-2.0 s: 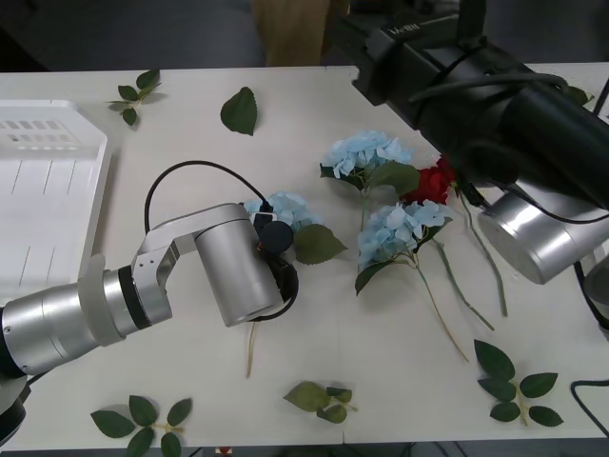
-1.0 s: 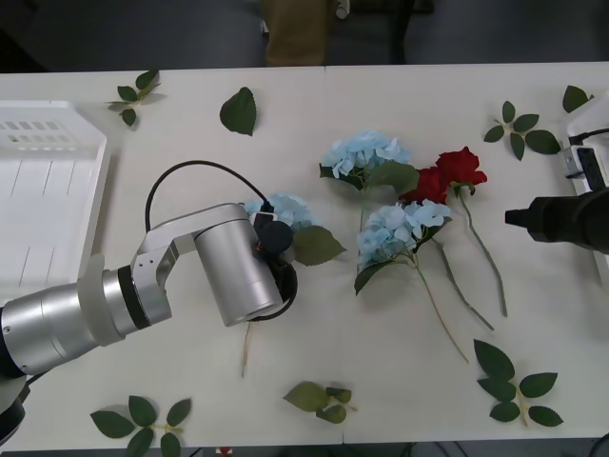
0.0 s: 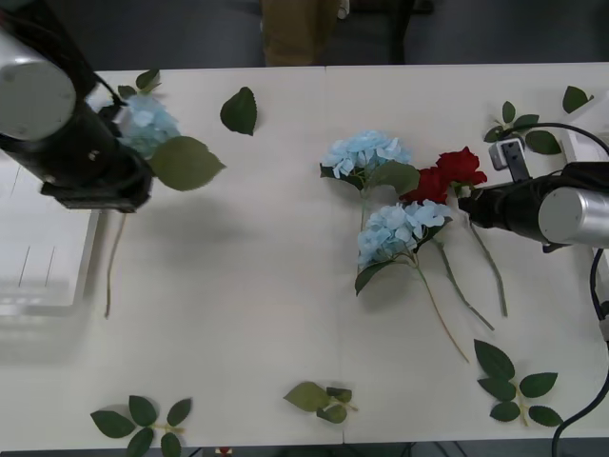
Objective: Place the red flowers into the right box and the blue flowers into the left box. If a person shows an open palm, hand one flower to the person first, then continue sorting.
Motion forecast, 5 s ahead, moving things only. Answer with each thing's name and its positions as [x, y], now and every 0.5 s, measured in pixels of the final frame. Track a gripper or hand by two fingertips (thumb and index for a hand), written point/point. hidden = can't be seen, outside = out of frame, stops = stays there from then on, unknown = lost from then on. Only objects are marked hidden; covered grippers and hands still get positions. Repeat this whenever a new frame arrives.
blue hydrangea flower: [140, 178] [10, 148] [12, 178] [16, 192] stops
red rose: [473, 213] [473, 213] [486, 217] [586, 117] hidden [603, 186] hidden hidden hidden [603, 186] [603, 186]
hand on the right: outside outside outside outside outside outside outside outside outside [412, 89]/[370, 134] [398, 110]/[353, 152]
robot's left gripper: [136, 209]/[136, 209] outside outside outside [71, 163]/[17, 154] [173, 178]/[136, 158] [219, 185]/[198, 154] [221, 264]/[224, 219] [230, 237]/[227, 193] [238, 223]/[231, 181] [238, 221]/[231, 180]
robot's right gripper: [463, 202]/[496, 195] [450, 198]/[471, 194] [471, 197]/[471, 197] [594, 134]/[595, 134] outside outside [572, 162]/outside [479, 218]/[513, 205] [445, 240]/[476, 228] [410, 234]/[444, 216] [431, 224]/[442, 218]

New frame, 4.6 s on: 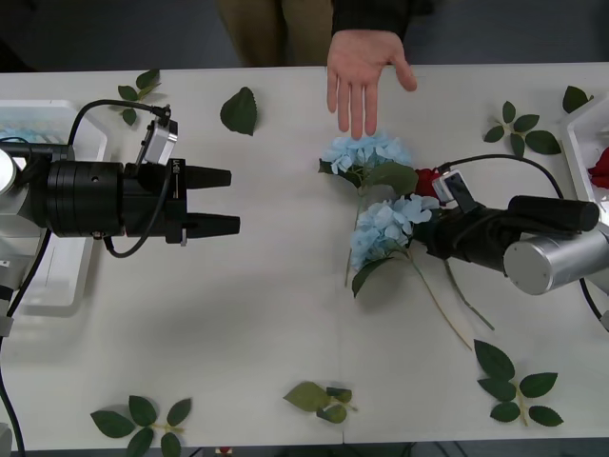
red rose: [442, 234] [445, 228] [475, 203] [510, 138] [474, 82] [412, 65] [382, 54] hidden hidden hidden hidden
hand on the right: [412, 89]/[370, 134] [394, 115]/[349, 157] [383, 129]/[337, 168] [387, 124]/[340, 163] [399, 119]/[357, 159] [442, 118]/[415, 158] [400, 140]/[424, 161] [381, 134]/[415, 152] [375, 62]/[398, 76] outside outside
robot's right gripper: [413, 231]/[441, 215] [435, 222]/[439, 219] [450, 201]/[450, 201] [513, 140]/[514, 140] [457, 90]/[458, 90] [391, 57]/[392, 57] [358, 19]/[359, 19] [353, 14]/[357, 15] [322, 13]/[380, 17] [382, 82]/[431, 78] [468, 228]/[513, 214]

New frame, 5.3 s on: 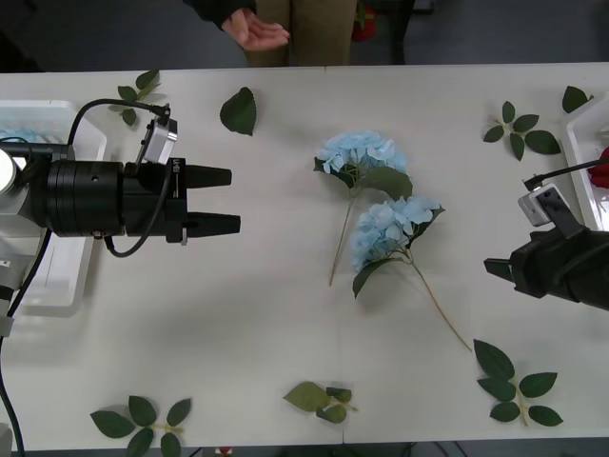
red rose: [363, 16] [369, 9] [369, 10] [368, 11] [369, 11] [369, 13] hidden [372, 11] [372, 10] [376, 13] [294, 29]
blue hydrangea flower: [402, 253] [402, 253] [407, 252] [408, 248] [445, 187] [462, 80] [322, 43] [333, 33] [333, 29] [283, 19] [224, 19]
blue hydrangea flower: [360, 187] [360, 187] [360, 187] [360, 187] [368, 177] stops
hand on the left: [244, 41]/[282, 45] [287, 152]/[328, 175] [283, 153]/[321, 177] [279, 153]/[315, 180] [274, 154]/[309, 181] [288, 153]/[312, 182] [299, 146]/[282, 186] [343, 114]/[346, 146] [329, 105]/[333, 136] [303, 77]/[309, 104] outside
robot's right gripper: [490, 263]/[529, 240] [426, 264]/[459, 238] [410, 282]/[436, 257] [421, 265]/[421, 265] [453, 209]/[454, 209] [461, 113]/[461, 113] [327, 58]/[328, 58] [326, 33]/[327, 33] [327, 31]/[328, 31] [328, 37]/[380, 43] [393, 151]/[441, 154]

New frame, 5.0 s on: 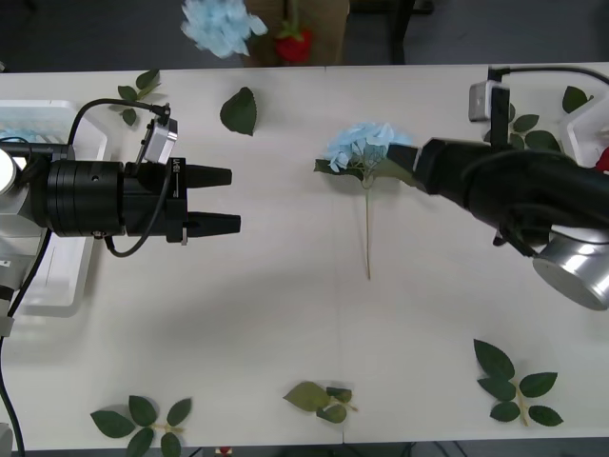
blue hydrangea flower: [224, 19] [153, 4] hidden hidden hidden hidden hidden hidden hidden hidden [171, 8]
blue hydrangea flower: [369, 179] [369, 179] [369, 179] [370, 179] [372, 177] [373, 133] [375, 88] [372, 52] [350, 49] [338, 48] [338, 48]
hand on the right: outside outside outside [352, 78]/[328, 125] [339, 111]/[315, 157] [347, 115]/[321, 160] [354, 120]/[327, 163] [362, 122]/[333, 164] [369, 120]/[341, 162] [377, 122]/[350, 163] [398, 124]/[377, 164]
robot's right gripper: [393, 151]/[441, 154] [387, 235]/[436, 234] [354, 196]/[400, 192] [361, 190]/[386, 188] [371, 186]/[371, 186] [444, 118]/[444, 118] outside [352, 25]/[352, 24] [338, 37]/[338, 37] [338, 43]/[339, 43] [338, 43]/[339, 43]

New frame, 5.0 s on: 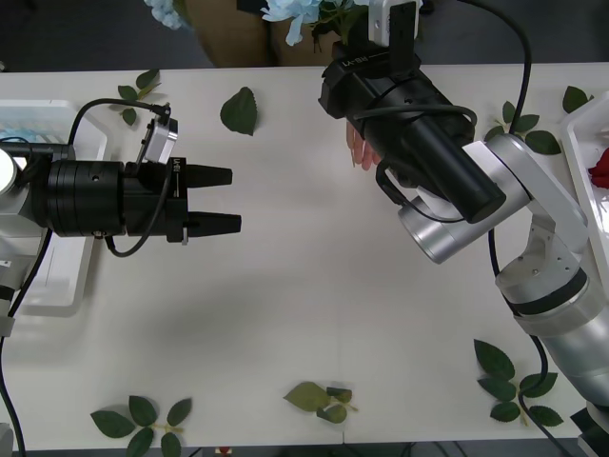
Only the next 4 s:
blue hydrangea flower: [171, 8] [226, 43] [193, 15] [171, 5] [183, 4] [184, 6] [188, 8] [212, 5] [235, 2]
blue hydrangea flower: [338, 48] [338, 46] [338, 45] [343, 36] [348, 34] [334, 24] hidden hidden hidden
hand on the right: [398, 124]/[377, 164] [373, 90]/[392, 124] [302, 122]/[351, 168] [336, 133]/[343, 158] [329, 117]/[336, 140] [317, 97]/[323, 117] outside outside outside
robot's right gripper: [338, 43]/[339, 43] [338, 43]/[339, 43] [337, 41]/[338, 41] [339, 32]/[340, 32] [316, 36]/[362, 28] [361, 68]/[410, 56] [384, 182]/[425, 174] [363, 194]/[382, 157] [363, 203]/[374, 173]

